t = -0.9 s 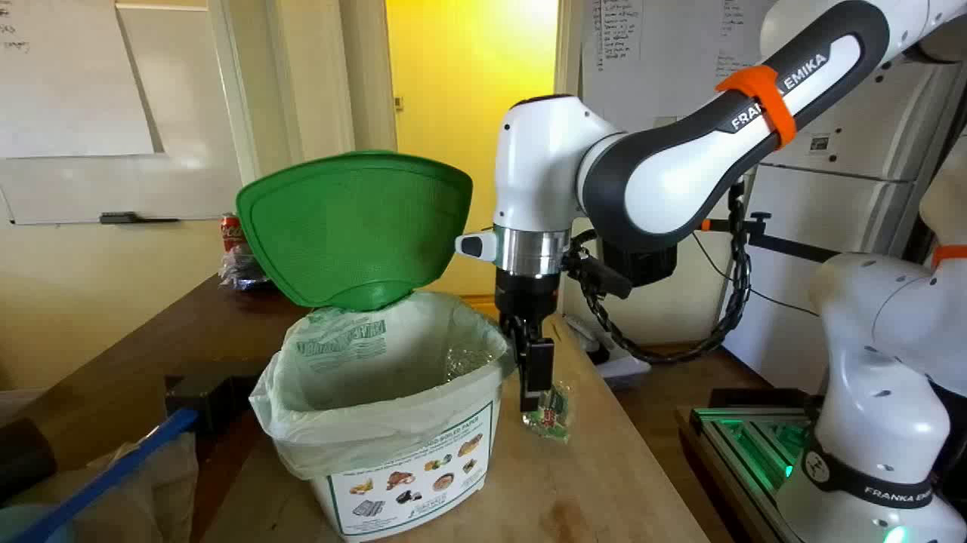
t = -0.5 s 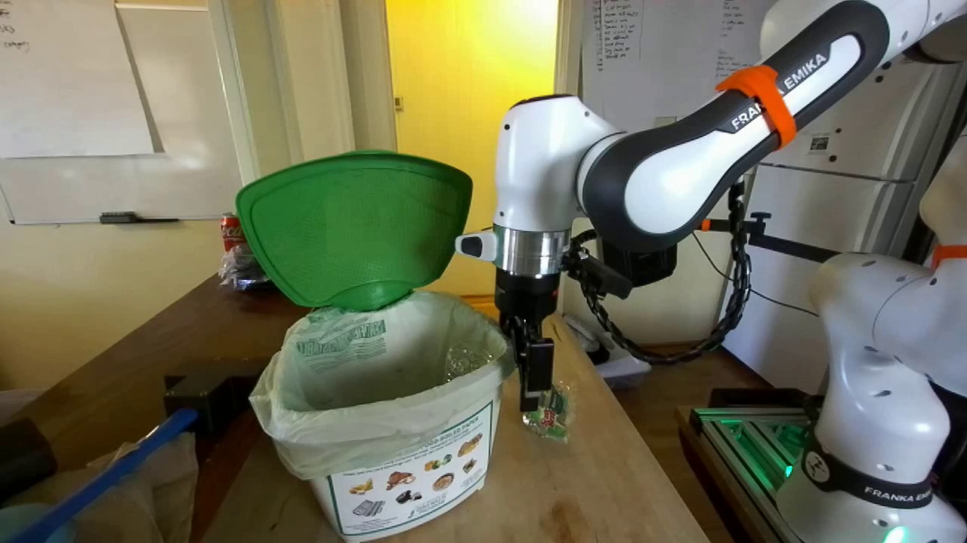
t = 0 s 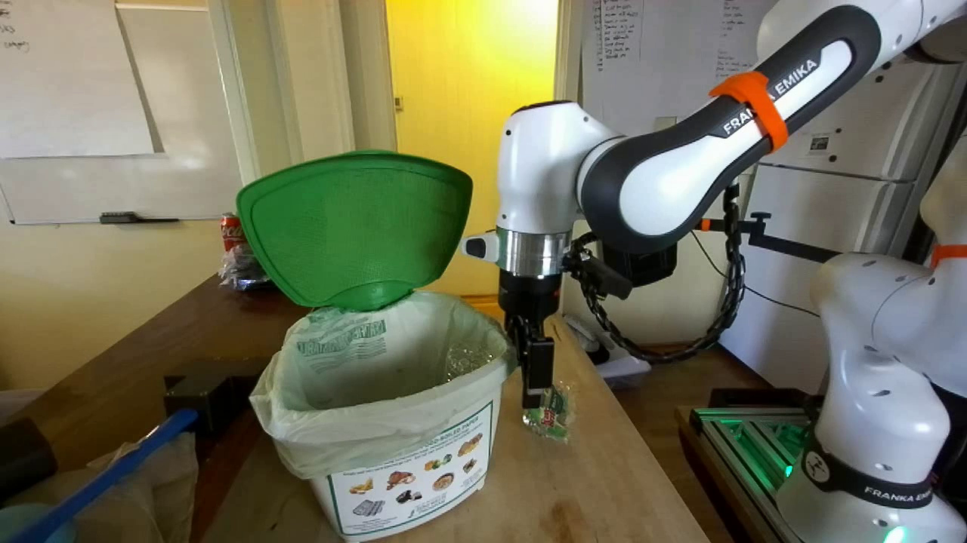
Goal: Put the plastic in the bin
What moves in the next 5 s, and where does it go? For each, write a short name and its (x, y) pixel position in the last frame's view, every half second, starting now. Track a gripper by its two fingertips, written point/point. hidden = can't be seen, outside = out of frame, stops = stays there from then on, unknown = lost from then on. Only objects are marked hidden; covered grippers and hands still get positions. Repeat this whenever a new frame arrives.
gripper: (515, 367)/(530, 405) (532, 366)/(547, 405) (538, 370)/(561, 407) (528, 371)/(553, 407) (535, 390)/(553, 415) (535, 401)/(538, 406) (540, 391)/(541, 392) (526, 370)/(539, 391) (514, 385)/(539, 420) (517, 414)/(533, 435) (526, 427)/(527, 427)

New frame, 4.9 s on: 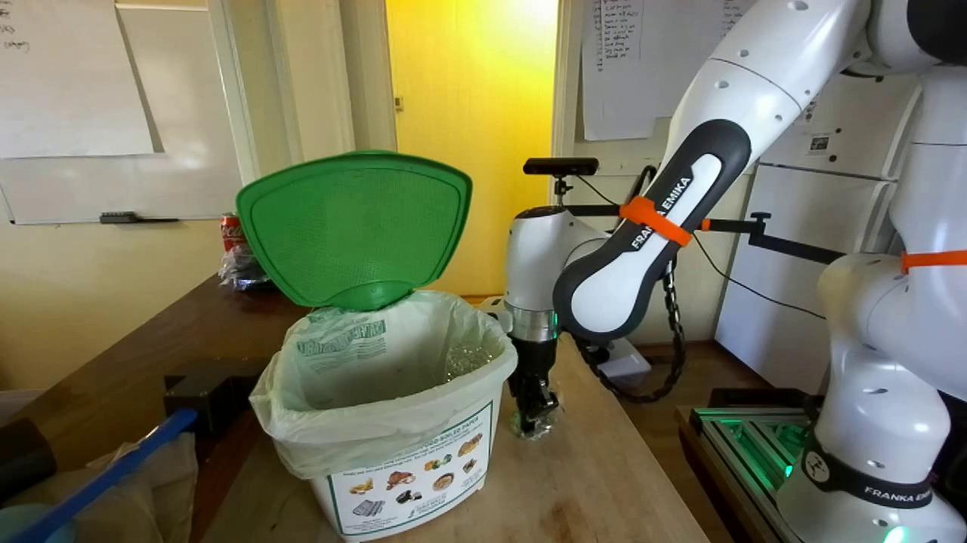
clear and green plastic wrapper: (535, 416) (541, 394) (549, 373) (561, 354) (554, 338) (502, 318) (451, 298) (390, 328) (371, 349) (374, 336) hidden
gripper: (525, 427)/(527, 429) (528, 407)/(528, 407) (541, 378)/(541, 379) (551, 359)/(551, 359) (540, 342)/(540, 342) (510, 315)/(510, 316) (436, 297)/(436, 297) (367, 323)/(369, 330) (342, 313)/(349, 353) (344, 289)/(349, 343) (360, 273)/(364, 328)

